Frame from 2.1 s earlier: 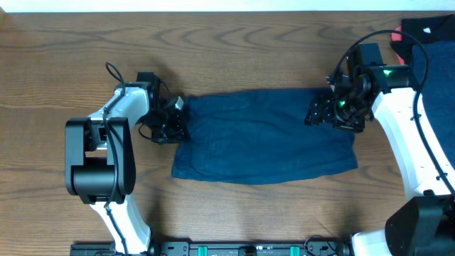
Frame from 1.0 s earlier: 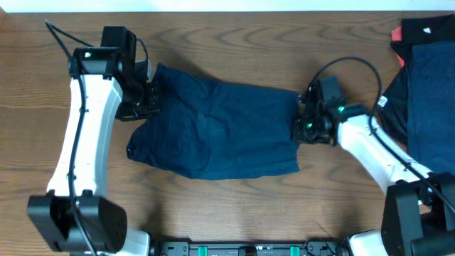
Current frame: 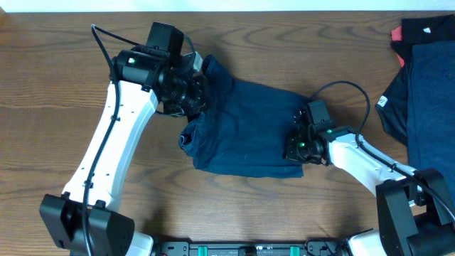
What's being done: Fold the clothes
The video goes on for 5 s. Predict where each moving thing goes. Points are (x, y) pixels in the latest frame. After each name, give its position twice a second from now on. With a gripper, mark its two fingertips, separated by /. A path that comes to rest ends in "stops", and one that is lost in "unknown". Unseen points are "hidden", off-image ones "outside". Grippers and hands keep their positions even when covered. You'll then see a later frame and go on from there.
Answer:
navy blue shorts: (242, 124) (226, 123) (208, 125) (191, 126) (188, 124) (206, 120) (224, 116) (235, 113) (240, 112) (244, 110) (244, 110)
robot's left gripper: (207, 106)/(208, 106) (181, 102)/(182, 102) (144, 115)/(145, 114) (125, 115)/(126, 115) (148, 105)/(148, 105) (175, 93)/(175, 93) (191, 93)/(192, 92) (207, 91)/(208, 90) (232, 83)/(232, 83) (244, 91)/(245, 91) (250, 88)/(251, 88)
robot's right gripper: (287, 154)/(287, 154) (286, 154)/(286, 154) (283, 155)/(283, 155) (278, 128)/(294, 130) (280, 127)/(295, 129) (281, 141)/(297, 144) (281, 135)/(290, 137) (274, 138)/(278, 139) (272, 138)/(277, 139) (271, 139)/(276, 140) (271, 145)/(277, 147)

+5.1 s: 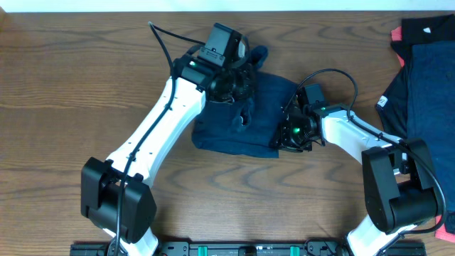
navy blue shorts: (244, 110) (245, 111) (249, 111) (257, 113) stops
robot's left gripper: (253, 88)/(253, 88) (262, 99)/(263, 99) (264, 96)/(265, 95) (274, 103)/(276, 102) (282, 122)/(286, 121) (287, 124)/(292, 124) (228, 110)/(237, 108) (245, 131)/(253, 130) (258, 133)/(265, 133) (268, 168)/(273, 169) (268, 163)/(271, 164)
robot's right gripper: (271, 145)/(277, 147) (276, 150)/(283, 151) (294, 130)/(313, 134) (313, 128)/(331, 132) (321, 126)/(337, 132) (316, 125)/(332, 131) (303, 104)/(305, 104) (275, 106)/(276, 106) (279, 109)/(280, 110) (280, 110)/(281, 111) (302, 93)/(303, 94)

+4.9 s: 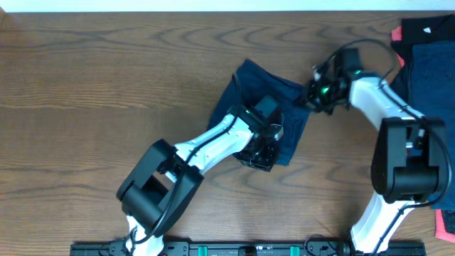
navy blue shorts: (259, 114) (259, 114) (259, 114) (261, 115) (265, 115) (265, 115) (265, 115) (265, 115) (265, 114) (224, 77) (153, 60)
robot's left gripper: (266, 168)/(270, 168) (276, 146)/(279, 147) (269, 156)/(272, 157) (264, 163)/(267, 164) (260, 153)/(268, 157) (227, 110)/(251, 117) (252, 100)/(253, 100) (254, 112)/(254, 113) (254, 110)/(255, 110) (209, 75)/(209, 75) (134, 55)/(134, 55)
robot's right gripper: (297, 100)/(298, 101) (300, 93)/(302, 95) (291, 92)/(294, 94) (290, 99)/(293, 100) (309, 73)/(316, 77) (314, 61)/(327, 66) (331, 87)/(351, 87) (344, 99)/(364, 99) (345, 103)/(365, 103) stops

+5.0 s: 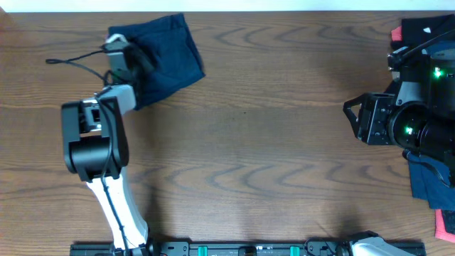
navy blue shorts: (153, 60) (153, 60) (153, 60) (153, 60) (153, 60) (165, 55) (169, 53) (169, 53) (169, 53) (173, 58) (191, 68)
robot's left gripper: (134, 55)/(134, 55) (101, 63)/(101, 63) (81, 83)/(81, 82) (119, 92)/(119, 92) (123, 102)/(124, 101) (161, 102)/(162, 101) (196, 106)/(197, 105) (164, 41)/(165, 41) (161, 67)/(162, 66) (173, 81)/(173, 81) (214, 86)/(215, 86)

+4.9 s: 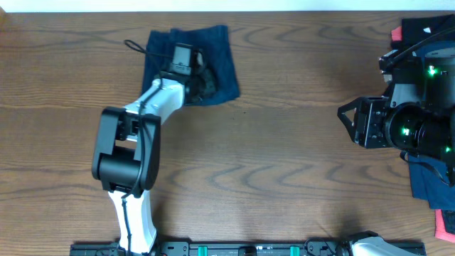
navy blue shorts: (191, 68) (195, 69) (195, 69) (176, 69) (128, 75) (97, 83) (95, 83) (95, 83) (96, 82) (104, 67) (114, 44)
robot's left gripper: (211, 86)/(211, 86) (191, 62)/(192, 62) (181, 82)/(181, 82) (164, 74)/(164, 73) (88, 88)/(88, 87) (76, 94)/(77, 94) (54, 89)/(55, 89) (72, 128)/(72, 128) (78, 130)/(78, 130) (91, 100)/(91, 99) (103, 75)/(104, 75)

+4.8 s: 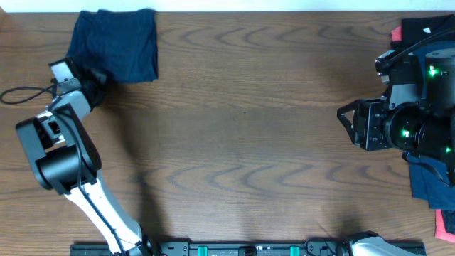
robot's left gripper: (102, 80)/(102, 80) (103, 75)/(104, 74) (103, 73)/(103, 72) (112, 70)/(113, 67) (97, 78)/(100, 69) (88, 96)/(91, 86) (70, 65)/(86, 41) (122, 96)/(147, 93) (107, 162)/(140, 150) (62, 196)/(106, 170) (60, 196)/(104, 170)
robot's right gripper: (339, 111)/(360, 110) (338, 111)/(360, 110) (338, 111)/(360, 110) (338, 111)/(359, 111) (337, 111)/(358, 111) (336, 110)/(358, 110) (337, 124)/(371, 121) (344, 158)/(390, 145) (345, 188)/(390, 178) (346, 162)/(394, 164) (348, 159)/(396, 163)

